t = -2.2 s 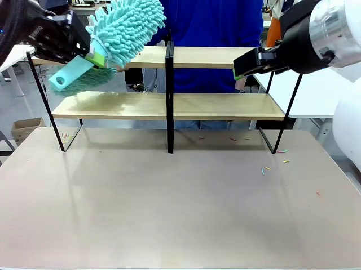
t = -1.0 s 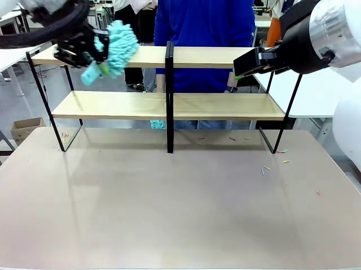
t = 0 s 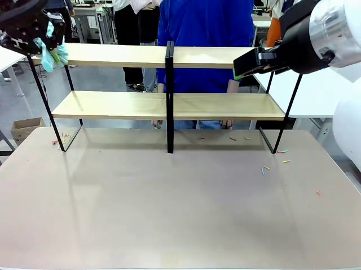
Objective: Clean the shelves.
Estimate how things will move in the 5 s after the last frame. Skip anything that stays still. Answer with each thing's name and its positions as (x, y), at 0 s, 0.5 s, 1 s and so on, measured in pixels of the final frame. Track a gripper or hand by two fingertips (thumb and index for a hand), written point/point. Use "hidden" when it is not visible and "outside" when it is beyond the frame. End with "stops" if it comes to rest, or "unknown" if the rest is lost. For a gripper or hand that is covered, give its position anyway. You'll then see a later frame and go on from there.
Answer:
turquoise microfiber duster: (52, 43) hidden hidden hidden hidden (69, 25) (67, 26) (54, 38) (34, 56) (49, 52) (50, 52)
teal microfiber duster: (159, 123) (168, 123) (177, 123) (186, 123) (216, 123) (243, 124) (255, 122) (247, 122) (231, 124) (252, 123) (256, 110)
small red stick: (232, 139) (232, 139) (232, 139) (232, 139) hidden hidden hidden hidden (274, 135) stops
hand on the left: (160, 124)/(156, 127) (171, 115)/(170, 118) (182, 106)/(184, 109) (193, 97)/(197, 101) (216, 99)/(221, 103) (231, 97)/(237, 101) (235, 95)/(241, 98) (229, 95)/(235, 98) (219, 97)/(226, 100) (231, 96)/(237, 99) (236, 90)/(233, 94)
hand on the right: (224, 124)/(228, 127) (230, 119)/(234, 123) (236, 114)/(239, 119) (242, 109)/(245, 115) outside outside outside outside outside outside outside
robot's left gripper: (58, 59)/(53, 61) (67, 54)/(63, 56) (60, 39)/(57, 41) outside outside (13, 16)/(12, 18) (38, 50)/(35, 51) (34, 51)/(31, 52) outside (26, 75)/(21, 75) (28, 75)/(23, 75)

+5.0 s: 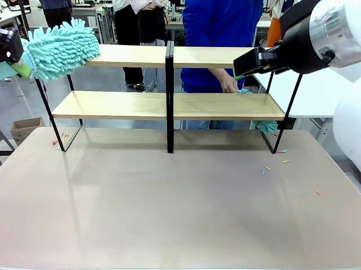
turquoise microfiber duster: (50, 52) (26, 51) (10, 40) (23, 26) (11, 7) hidden hidden hidden hidden hidden (87, 147)
teal microfiber duster: (256, 110) (219, 113) (188, 119) hidden hidden (168, 123) (173, 122) (177, 121) (178, 121) stops
hand on the left: (236, 90)/(233, 94) (205, 95)/(201, 99) (175, 109)/(172, 113) (164, 121)/(162, 126) (164, 123)/(160, 127) (166, 115)/(162, 119) (171, 111)/(167, 115) (175, 107)/(172, 111) stops
hand on the right: outside outside (237, 114)/(239, 119) (232, 122)/(234, 127) (233, 123)/(234, 127) (233, 115)/(234, 120) (234, 109)/(236, 114) (235, 104)/(237, 110) stops
robot's left gripper: (28, 75)/(23, 75) (6, 73)/(1, 73) outside (11, 54)/(5, 55) outside outside outside outside outside (7, 151)/(12, 149) (15, 167)/(19, 164)
robot's right gripper: (274, 72)/(237, 74) (274, 72)/(237, 74) (274, 72)/(237, 74) (274, 72)/(237, 74) (274, 72)/(237, 74) (274, 72)/(237, 74) (274, 72)/(237, 74) (274, 72)/(237, 74) (304, 99)/(271, 92) outside outside

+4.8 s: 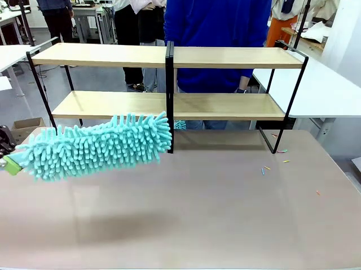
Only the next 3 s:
turquoise microfiber duster: (85, 150) (90, 154) (99, 162) (100, 174) (98, 187) stops
robot's left gripper: (19, 173)/(23, 170) (34, 171)/(36, 168) (63, 172)/(65, 169) (60, 185)/(65, 179) (47, 167)/(56, 158) (0, 141)/(20, 151) outside
robot's right gripper: outside outside (326, 174)/(323, 142) (334, 169)/(333, 136) (333, 167)/(334, 134) (334, 163)/(336, 128) (338, 162)/(340, 127)

